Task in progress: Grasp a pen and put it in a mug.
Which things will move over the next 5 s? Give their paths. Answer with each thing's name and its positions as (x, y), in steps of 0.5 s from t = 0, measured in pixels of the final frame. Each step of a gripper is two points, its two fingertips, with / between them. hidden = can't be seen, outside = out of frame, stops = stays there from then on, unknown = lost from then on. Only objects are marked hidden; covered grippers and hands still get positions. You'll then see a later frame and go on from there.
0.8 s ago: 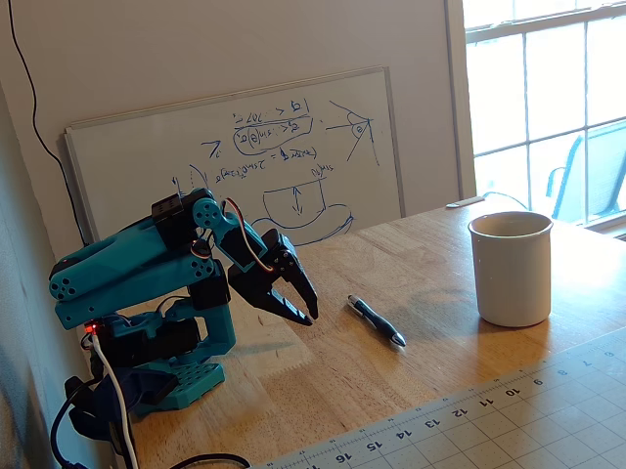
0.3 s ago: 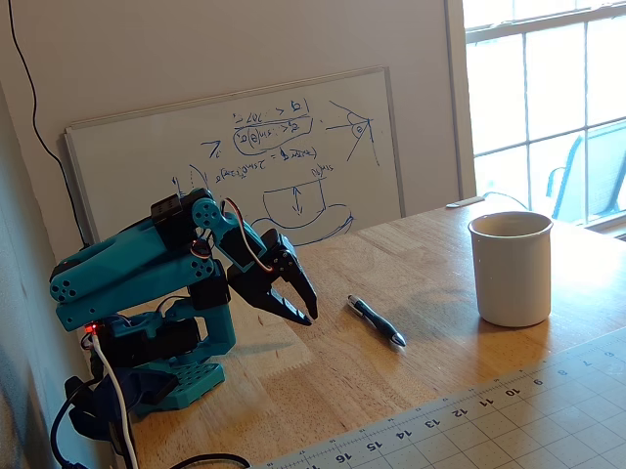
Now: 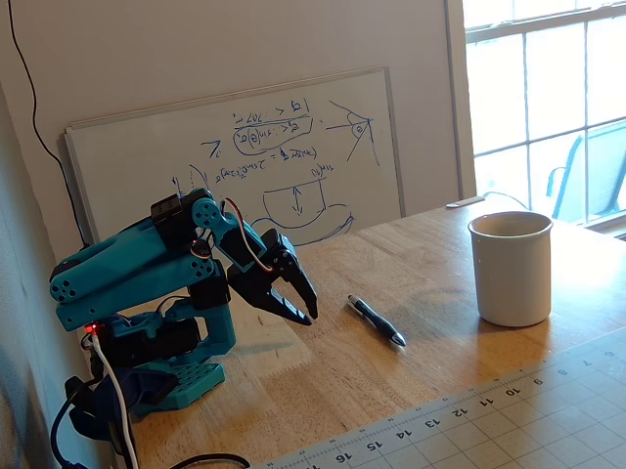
blue and silver pen: (378, 321) (378, 321) (378, 321) (378, 321) (371, 323) (365, 325) (365, 322) (367, 309) (375, 255) (416, 172) (471, 115)
gripper: (314, 323)/(315, 322) (310, 302)/(312, 301) (329, 299)/(360, 286) (359, 304)/(393, 294) (354, 323)/(390, 317) (354, 327)/(383, 323) (355, 325)/(361, 324) (360, 308)/(366, 307) (368, 258)/(373, 255) (416, 163)/(421, 161) (475, 76)/(477, 73)

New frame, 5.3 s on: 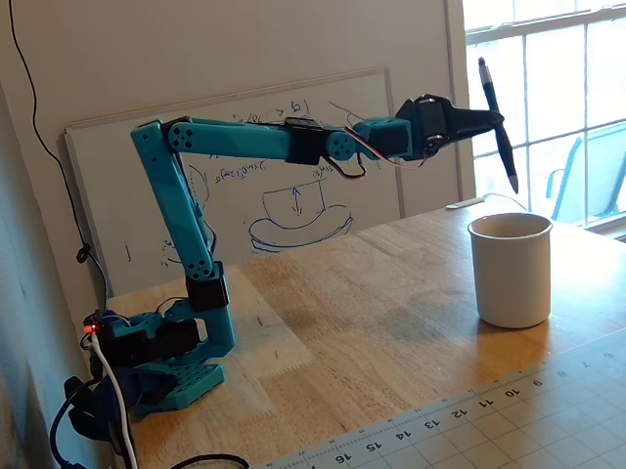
blue and silver pen: (499, 125) (502, 151) (500, 166) (515, 250) stops
gripper: (503, 122)/(505, 120) (503, 161)/(506, 158) (503, 163)/(506, 161) (504, 163)/(523, 150) (478, 101)/(479, 99) (413, 162)/(414, 160) (366, 228)/(366, 227) (341, 288)/(342, 287) (338, 296)/(339, 295) (325, 313)/(326, 311) (310, 327)/(311, 326)

